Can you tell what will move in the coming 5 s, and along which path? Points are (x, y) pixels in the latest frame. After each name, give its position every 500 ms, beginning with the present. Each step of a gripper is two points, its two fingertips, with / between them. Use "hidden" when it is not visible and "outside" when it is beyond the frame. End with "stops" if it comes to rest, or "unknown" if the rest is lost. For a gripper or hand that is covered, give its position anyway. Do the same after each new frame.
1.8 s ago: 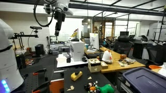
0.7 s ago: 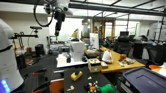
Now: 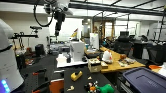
gripper: (57, 36)/(56, 35) (58, 37)/(56, 36) (60, 42)/(58, 40) (62, 51)/(60, 48) (61, 58)/(58, 54) (61, 63)/(57, 59) (65, 67)/(61, 63) (69, 69)/(66, 65) (74, 69)/(71, 66) (78, 71)/(74, 68) (78, 72)/(74, 69)

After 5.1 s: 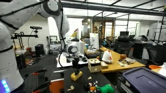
yellow tape dispenser: (77, 76) (77, 76) (77, 76) (77, 75) (77, 75) (77, 75) (77, 75) (79, 74) (84, 71) (88, 70) (89, 70)
gripper: (78, 72)/(74, 69) (77, 73)/(73, 70) (76, 73)/(73, 70) (77, 73)/(74, 70) (79, 73)/(75, 70) (78, 73)/(74, 71) (79, 73)/(76, 72) (80, 73)/(77, 71) (84, 70)/(83, 68) (88, 70)/(88, 67) (88, 70)/(88, 67)

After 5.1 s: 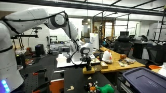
yellow tape dispenser: (89, 70) (89, 71) (89, 71) (90, 72) (90, 72) (93, 72) (92, 70) (89, 68) (89, 68) (92, 70) (95, 72)
gripper: (88, 70)/(88, 67) (88, 71)/(89, 68) (88, 70)/(90, 68) (88, 71)/(90, 69) (88, 72)/(90, 69) (93, 72)/(95, 69) (91, 70)/(93, 67) (87, 67)/(88, 65) (88, 68)/(89, 65) (88, 70)/(89, 67) (93, 72)/(95, 69)

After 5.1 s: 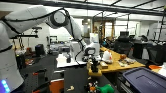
yellow tape dispenser: (95, 72) (99, 76) (100, 80) (101, 82) (101, 84) (101, 85) (101, 84) (102, 81) stops
gripper: (94, 72)/(95, 69) (96, 76)/(99, 73) (98, 79)/(102, 77) (98, 82)/(102, 80) (98, 85)/(103, 83) (98, 85)/(103, 84) (97, 82)/(101, 80) (99, 76)/(103, 74) (99, 75)/(103, 73) (99, 76)/(103, 73) (101, 79)/(103, 75)

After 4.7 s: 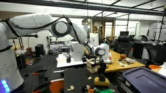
yellow tape dispenser: (102, 81) (101, 81) (100, 82) (99, 82) (99, 82) (99, 82) (98, 81) (98, 80) (98, 80) (98, 81) (99, 81)
gripper: (100, 77)/(103, 74) (102, 80)/(103, 76) (102, 80)/(102, 76) (100, 82)/(99, 77) (99, 81)/(99, 77) (99, 80)/(99, 76) (98, 79)/(99, 75) (96, 77)/(98, 73) (96, 79)/(97, 74) (96, 80)/(97, 76) (97, 81)/(98, 77)

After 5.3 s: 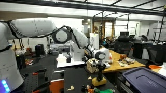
yellow tape dispenser: (99, 81) (99, 81) (100, 82) (102, 82) (102, 82) (100, 80) (99, 79) (100, 78) stops
gripper: (99, 81)/(99, 77) (99, 82)/(99, 77) (100, 81)/(100, 77) (103, 82)/(102, 78) (103, 82)/(102, 78) (99, 81)/(100, 77) (96, 80)/(99, 75) (97, 79)/(99, 75) (100, 78)/(100, 73) (101, 79)/(101, 74) (102, 79)/(102, 74)

